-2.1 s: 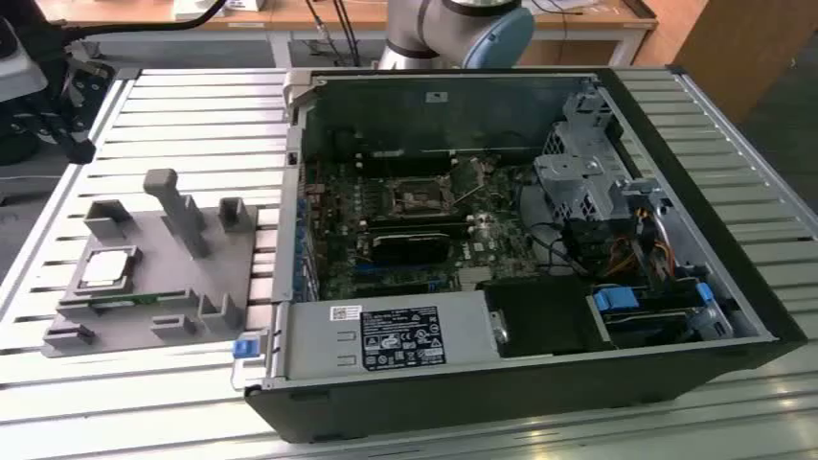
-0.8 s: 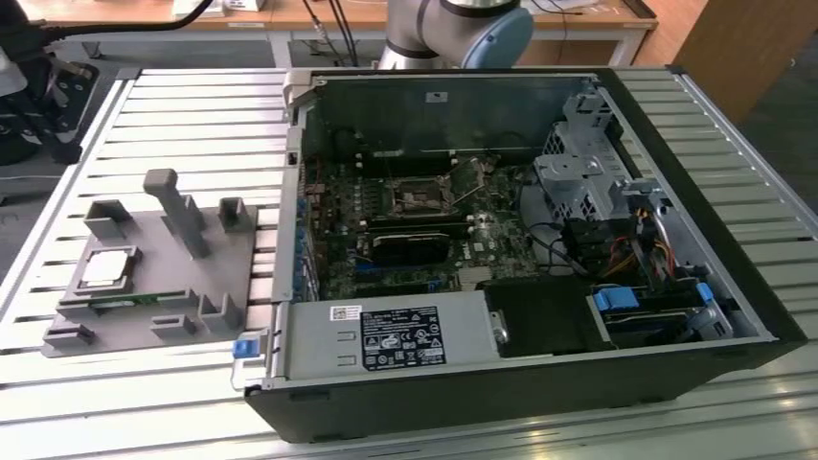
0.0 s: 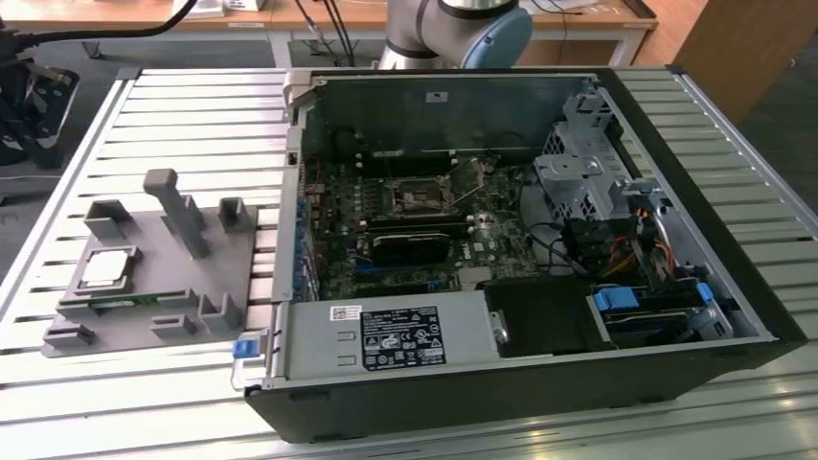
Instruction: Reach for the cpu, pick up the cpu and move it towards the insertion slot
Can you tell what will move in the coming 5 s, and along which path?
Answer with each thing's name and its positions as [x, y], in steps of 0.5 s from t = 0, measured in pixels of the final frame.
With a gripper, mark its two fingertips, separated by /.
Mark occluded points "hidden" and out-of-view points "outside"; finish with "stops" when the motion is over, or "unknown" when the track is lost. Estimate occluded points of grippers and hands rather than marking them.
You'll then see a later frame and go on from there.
gripper: [59, 158]/[58, 158] [69, 166]/[54, 167] [84, 173]/[45, 175] [97, 177]/[38, 181] [103, 183]/[38, 186] [106, 189]/[42, 192] [110, 194]/[48, 197] [114, 199]/[52, 202] [117, 203]/[56, 206] [119, 206]/[58, 210] [121, 209]/[61, 212]

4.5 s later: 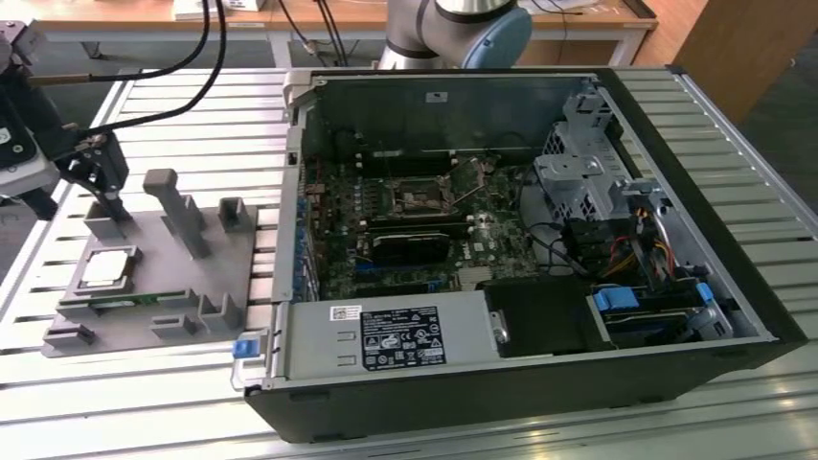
gripper: [119, 206]/[58, 210] [121, 209]/[61, 212] [123, 212]/[63, 215] [124, 214]/[65, 217] [126, 217]/[68, 220] [128, 219]/[70, 223] [131, 224]/[73, 227] [131, 229]/[74, 232] [129, 232]/[65, 236] [127, 236]/[63, 240] [127, 238]/[64, 242]

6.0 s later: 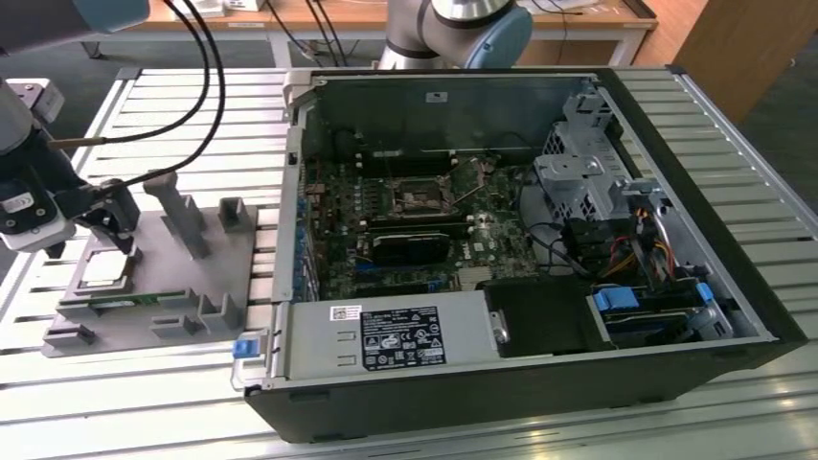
gripper: [130, 244]/[67, 248] [132, 247]/[70, 251] [134, 250]/[72, 254] [135, 254]/[74, 258] [135, 257]/[75, 261] [136, 258]/[76, 263] [137, 260]/[78, 264] [138, 261]/[79, 266] stops

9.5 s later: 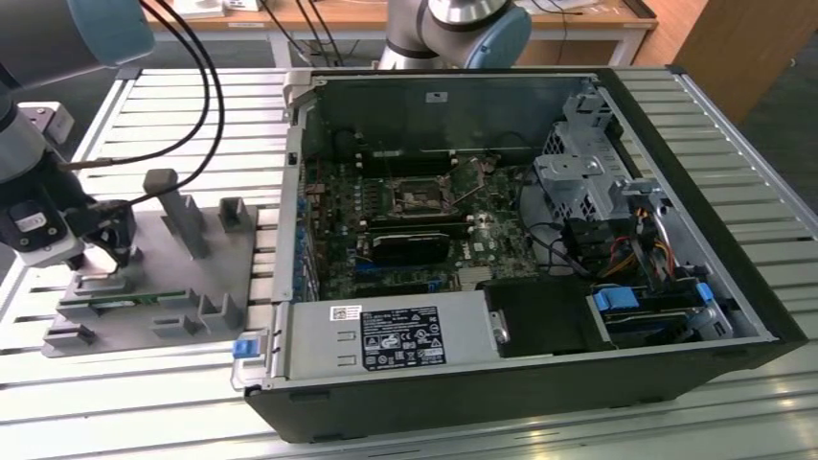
silver square CPU: [100, 261] [98, 259] [96, 257] [93, 256] [91, 254] [89, 252] [87, 250] [84, 246] [80, 243] [77, 240] [73, 236]
gripper: [126, 258]/[87, 260] [125, 256]/[85, 259] [124, 254]/[84, 257] [122, 253]/[82, 255] [121, 251]/[80, 253] [119, 248]/[78, 251] [116, 246]/[75, 248] [114, 243]/[72, 246] [111, 240]/[69, 242] [108, 236]/[66, 239] [105, 232]/[61, 234]

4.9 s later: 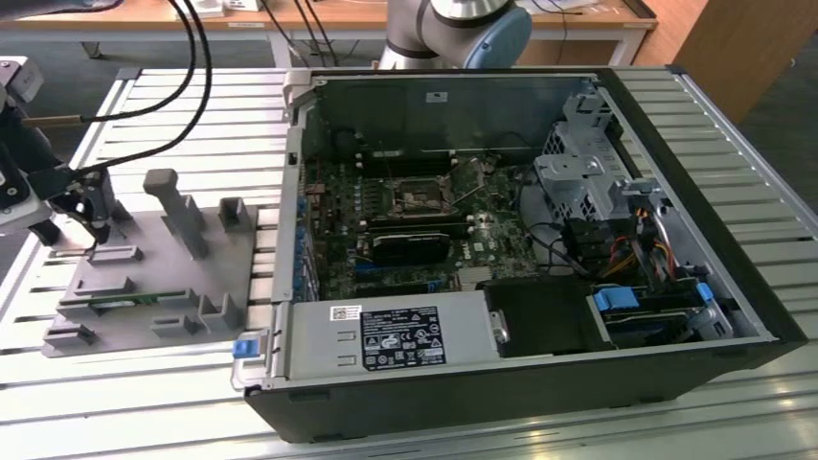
silver square CPU: [74, 236] [70, 232] [66, 228] [62, 224] [58, 221] [54, 217] [49, 212] [42, 205] [34, 197] [25, 189] [18, 183]
gripper: [105, 233]/[62, 235] [102, 229]/[58, 231] [99, 225]/[54, 227] [95, 221]/[50, 223] [92, 217]/[47, 219] [89, 213]/[42, 215] [84, 207]/[37, 210] [78, 200]/[30, 203] [72, 193]/[23, 195] [65, 184]/[14, 186] [57, 175]/[6, 177]

